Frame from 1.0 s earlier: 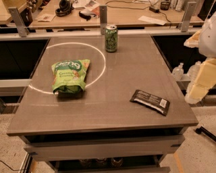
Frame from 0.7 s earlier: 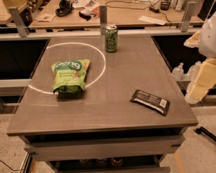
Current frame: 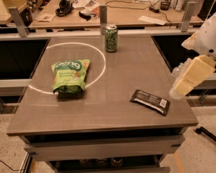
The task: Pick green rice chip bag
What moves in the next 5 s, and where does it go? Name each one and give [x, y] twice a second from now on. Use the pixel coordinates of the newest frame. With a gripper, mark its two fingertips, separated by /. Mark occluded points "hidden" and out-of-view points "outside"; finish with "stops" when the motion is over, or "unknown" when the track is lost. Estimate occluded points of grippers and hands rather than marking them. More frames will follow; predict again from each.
robot gripper: [173, 95]/[183, 45] [157, 92]/[171, 44] [141, 89]/[159, 43] [128, 90]/[147, 46] [115, 91]/[134, 49] [110, 92]/[130, 50] [101, 93]/[119, 51] [90, 94]/[107, 53] [80, 94]/[95, 55] [74, 94]/[87, 56] [68, 95]/[80, 60]

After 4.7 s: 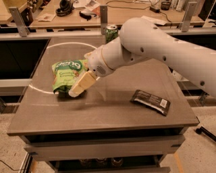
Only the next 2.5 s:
green rice chip bag: [70, 76] [70, 76] [67, 75] [62, 75] [61, 73] [65, 66]
robot gripper: [72, 94]/[85, 56] [67, 96]/[78, 62] [64, 94]/[73, 68] [63, 90]/[69, 73] [65, 84]/[68, 77] [69, 74]/[71, 67]

